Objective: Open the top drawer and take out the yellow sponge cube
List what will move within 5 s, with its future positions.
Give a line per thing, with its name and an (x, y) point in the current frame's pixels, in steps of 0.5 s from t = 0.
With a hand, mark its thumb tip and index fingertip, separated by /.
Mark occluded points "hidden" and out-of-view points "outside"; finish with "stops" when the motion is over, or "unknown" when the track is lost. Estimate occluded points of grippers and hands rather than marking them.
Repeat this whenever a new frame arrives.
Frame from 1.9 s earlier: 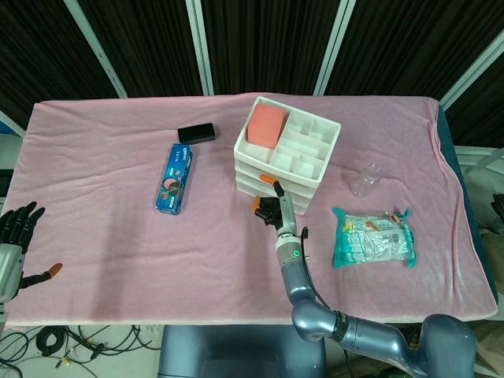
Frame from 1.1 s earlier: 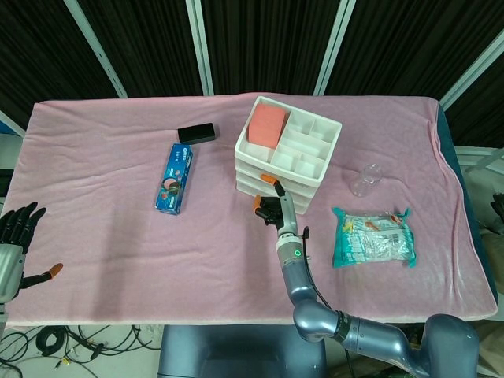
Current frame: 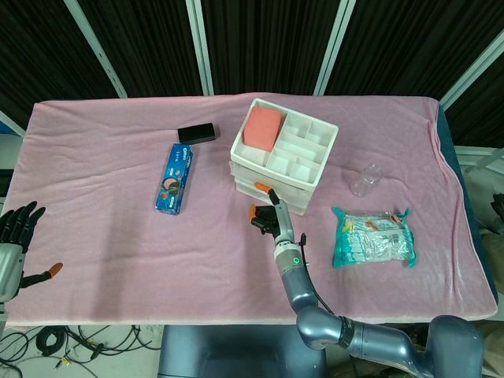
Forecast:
translucent top drawer: (276, 167) (278, 166) (278, 166) (278, 166) (278, 166) (279, 165) (277, 170) (276, 177) (273, 184) (270, 191) (268, 197)
yellow sponge cube: hidden hidden hidden hidden hidden hidden hidden (273, 182) (272, 186) (269, 193) (266, 200)
teal binder clip: hidden hidden hidden hidden hidden hidden (249, 169) (247, 176) (244, 183) (241, 192) (239, 199)
right robot hand: (253, 206)/(256, 183) (248, 219)/(247, 198) (251, 220)/(247, 192) (272, 206)/(267, 179) (278, 203)/(272, 176) (281, 203)/(274, 177) (279, 203)/(272, 186) (277, 209)/(270, 194) (275, 215)/(269, 202) (272, 222)/(266, 209) (270, 228)/(263, 216)

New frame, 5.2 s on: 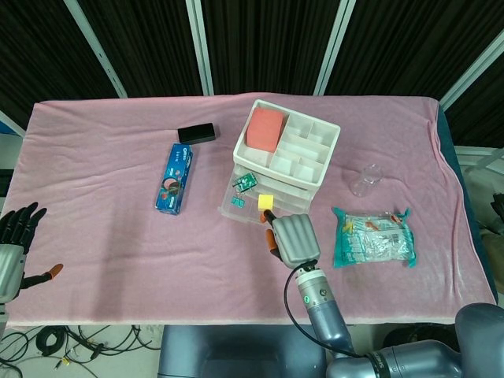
yellow sponge cube: (265, 202) (265, 202) (265, 202) (265, 202) (265, 202) (265, 202) (265, 203) (262, 204) (270, 202) (318, 202) (365, 222)
right robot hand: (269, 230)/(262, 219) (266, 230)/(258, 200) (271, 224)/(263, 183) (277, 215)/(270, 178) (275, 211)/(268, 180) (271, 212)/(265, 183) (270, 211)/(264, 186) (267, 210)/(262, 188) (275, 208)/(270, 187) (322, 210)/(318, 190) (369, 231)/(366, 211)

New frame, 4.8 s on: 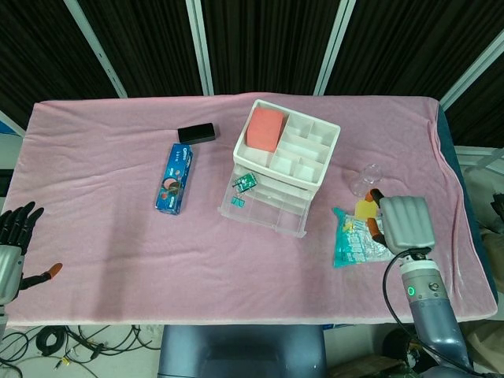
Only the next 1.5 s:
yellow sponge cube: (365, 210) (364, 240) (334, 259) (327, 264)
right robot hand: (370, 219)/(368, 198) (369, 248)/(365, 230) (339, 266)/(334, 248) (332, 272)/(327, 253)

